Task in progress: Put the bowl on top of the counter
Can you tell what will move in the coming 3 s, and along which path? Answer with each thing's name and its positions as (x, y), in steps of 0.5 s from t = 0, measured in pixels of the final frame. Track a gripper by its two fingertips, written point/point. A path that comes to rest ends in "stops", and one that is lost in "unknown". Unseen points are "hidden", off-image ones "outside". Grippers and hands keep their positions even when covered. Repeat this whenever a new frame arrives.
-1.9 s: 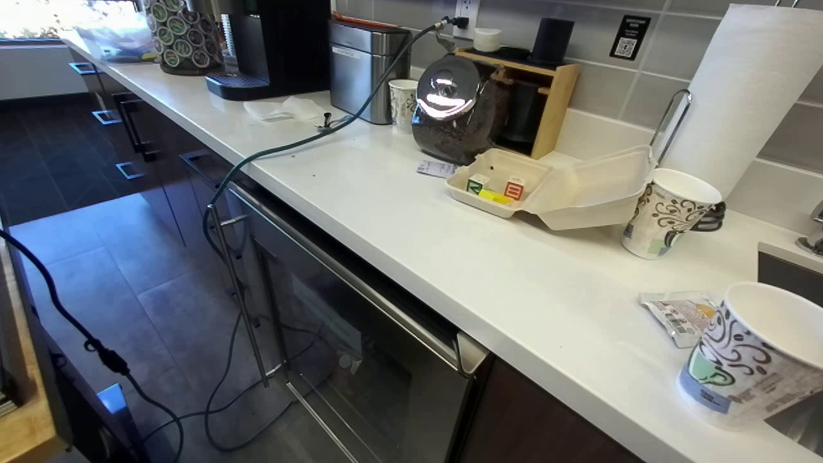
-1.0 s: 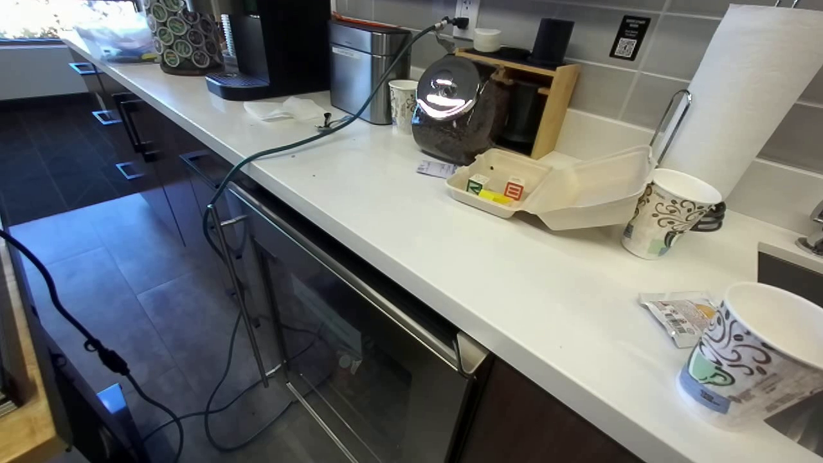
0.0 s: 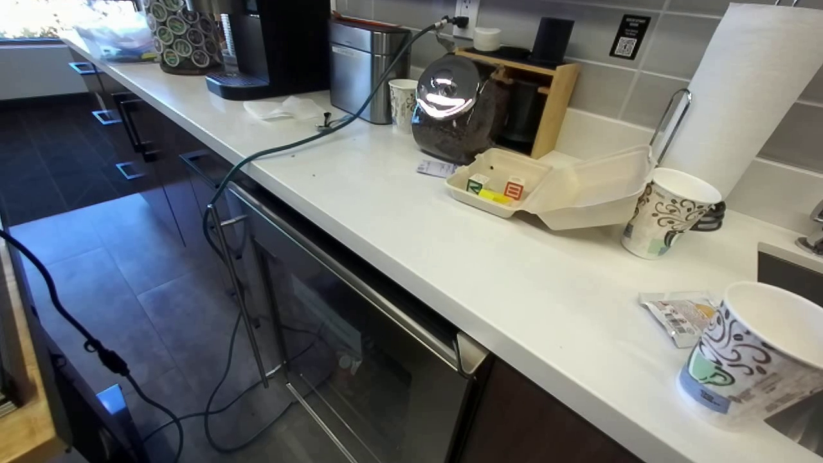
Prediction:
patterned paper bowl: hidden (358, 80) (336, 112) (306, 146) (301, 144) stops
cream plastic cutlery: hidden hidden (339, 107) (317, 141) (321, 153) stops
gripper: outside (337, 50)/(338, 49) (304, 104)/(305, 104) (267, 136)/(268, 135) (266, 129)/(268, 128) (262, 112)/(284, 98) (241, 90)/(279, 71)

